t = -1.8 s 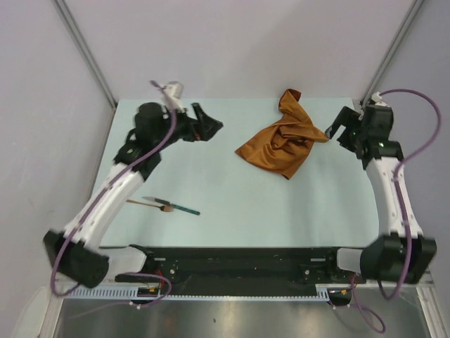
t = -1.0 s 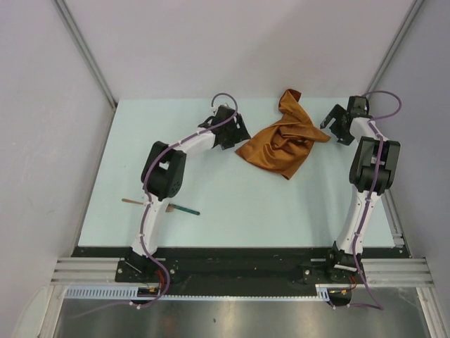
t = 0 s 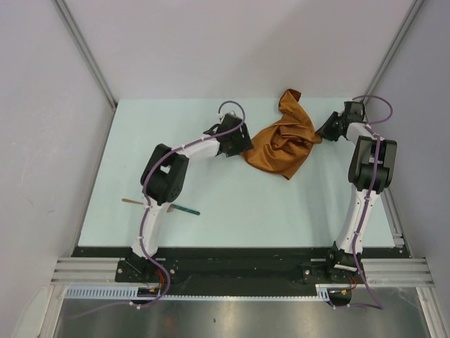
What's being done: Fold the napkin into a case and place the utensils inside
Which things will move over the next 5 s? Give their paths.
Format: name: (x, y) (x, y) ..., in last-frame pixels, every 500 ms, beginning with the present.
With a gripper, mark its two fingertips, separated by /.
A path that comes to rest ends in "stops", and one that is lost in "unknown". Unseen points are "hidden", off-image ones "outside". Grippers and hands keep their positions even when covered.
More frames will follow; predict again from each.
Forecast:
orange cloth napkin: (285, 140) (279, 122) (294, 111) (276, 162) (273, 157) (271, 153) stops
robot's left gripper: (240, 153)/(253, 149) (243, 138)/(243, 138) (211, 83)/(211, 83) (205, 83)/(205, 83) (233, 97)/(233, 97) (206, 101)/(223, 96) (205, 155)/(225, 150) (196, 179)/(214, 175) (194, 180)/(214, 174) (199, 187)/(216, 184) (201, 190)/(211, 189)
robot's right gripper: (316, 133)/(318, 135) (323, 122)/(323, 122) (384, 91)/(384, 91) (383, 110)/(383, 110) (340, 111)/(340, 111) (328, 100)/(346, 110) (332, 171)/(349, 185) (334, 198)/(342, 205) (330, 196)/(334, 198) (333, 192)/(333, 192) (334, 188)/(334, 188)

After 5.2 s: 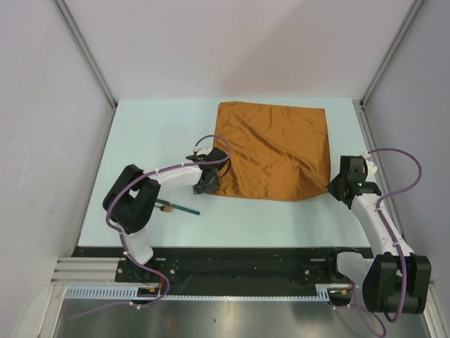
orange cloth napkin: (271, 152) (272, 151) (282, 165) (286, 173) stops
robot's left gripper: (201, 192)/(212, 191) (210, 188)/(210, 188) (200, 141)/(204, 140) (223, 208)/(235, 210) (233, 214)/(247, 216) (234, 216)/(244, 217) (234, 214)/(234, 214) (226, 218)/(243, 219) (235, 218)/(251, 219) (239, 216)/(242, 216) (240, 216)/(250, 218)
robot's right gripper: (332, 191)/(332, 191) (334, 189)/(334, 189) (354, 156)/(354, 156) (345, 171)/(345, 171) (343, 174)/(343, 174) (341, 176)/(341, 176) (329, 188)/(329, 188) (332, 200)/(332, 200) (335, 196)/(335, 196) stops

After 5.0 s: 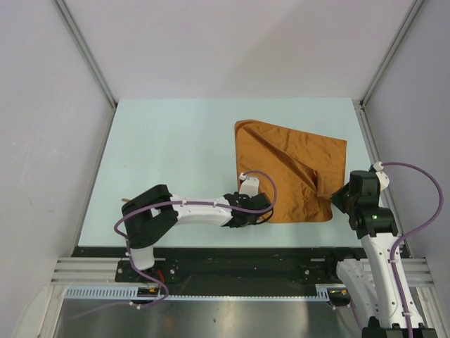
orange cloth napkin: (288, 175) (288, 175) (287, 175) (280, 166) (271, 174) (259, 187) (259, 186) (265, 180) (268, 178) (268, 181) (268, 182)
robot's left gripper: (240, 216)/(250, 217) (243, 217)/(250, 219) (239, 216)/(239, 216) (224, 168)/(224, 168) (163, 105)/(163, 105) (215, 94)/(215, 94) (229, 111)/(229, 111) (227, 116)/(227, 116) (218, 158)/(218, 158) (209, 183)/(209, 183) (208, 184)/(208, 184)
robot's right gripper: (334, 196)/(334, 196) (334, 195)/(334, 195) (331, 193)/(331, 193) (341, 159)/(341, 159) (393, 152)/(393, 152) (346, 129)/(346, 129) (330, 122)/(330, 122) (329, 136)/(329, 136) (332, 182)/(332, 182) (332, 203)/(332, 203) (330, 212)/(330, 212)

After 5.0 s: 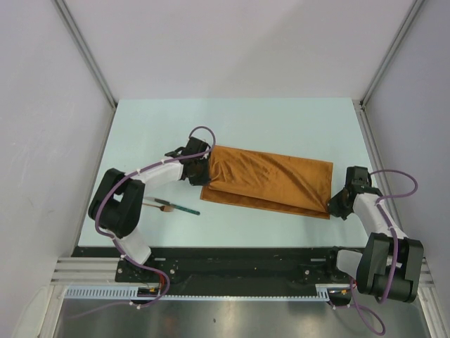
robot's left gripper: (208, 184)/(208, 184) (207, 186)/(207, 186) (206, 189)/(206, 189) (204, 193)/(204, 193) (204, 197)/(204, 197) (192, 189)/(208, 186) (207, 166)/(216, 164) (210, 164)/(217, 162) (212, 161)/(219, 158) (208, 152)/(215, 150) (206, 148)/(212, 147)
robot's right gripper: (330, 212)/(330, 212) (329, 214)/(329, 214) (329, 212)/(331, 214) (332, 212)/(332, 212) (330, 210)/(332, 213) (329, 190)/(342, 200) (328, 173)/(337, 178) (325, 166)/(331, 170) (325, 161)/(331, 164) (323, 164)/(332, 169) (324, 166)/(333, 171)

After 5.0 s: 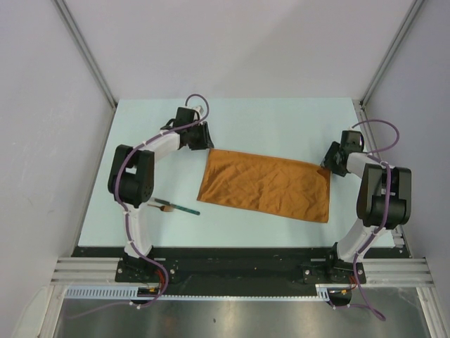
robot's left gripper: (207, 148)/(213, 147) (211, 149)/(217, 148) (212, 151)/(218, 150) (212, 153)/(219, 151) (212, 152)/(218, 151) (208, 151)/(215, 150) (209, 150)/(213, 149) (211, 148)/(211, 148) (210, 146)/(210, 146) (203, 141)/(210, 139) (225, 157)/(225, 157)
robot's right gripper: (324, 166)/(334, 171) (326, 168)/(334, 172) (329, 169)/(331, 170) (330, 168)/(330, 168) (330, 167)/(330, 167) (330, 168)/(330, 168) (330, 167)/(330, 167) (331, 166)/(331, 166) (331, 163)/(331, 163) (332, 165)/(344, 173) (304, 159)/(309, 162)

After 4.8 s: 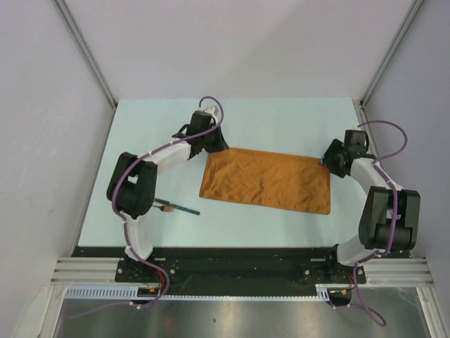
orange cloth napkin: (266, 180) (266, 180) (266, 180) (266, 180) (266, 180) (265, 179) (274, 180) (278, 181) (264, 179) (254, 179) (252, 179)
robot's left gripper: (227, 147)/(227, 147) (218, 151)/(218, 151) (212, 146)/(215, 145) (236, 151)/(245, 150) (230, 183)/(239, 185) (226, 184)/(236, 186) (227, 185)/(236, 187) (230, 191)/(239, 192) (227, 187)/(236, 188) (218, 187)/(227, 187) (213, 185)/(222, 185)
robot's right gripper: (320, 163)/(330, 170) (303, 158)/(306, 161) (307, 148)/(315, 156) (329, 174)/(343, 183) (323, 188)/(335, 193) (319, 187)/(326, 189) (322, 188)/(322, 188) (339, 188)/(339, 188) (281, 166)/(281, 166) (246, 168)/(246, 168) (238, 171)/(238, 171)

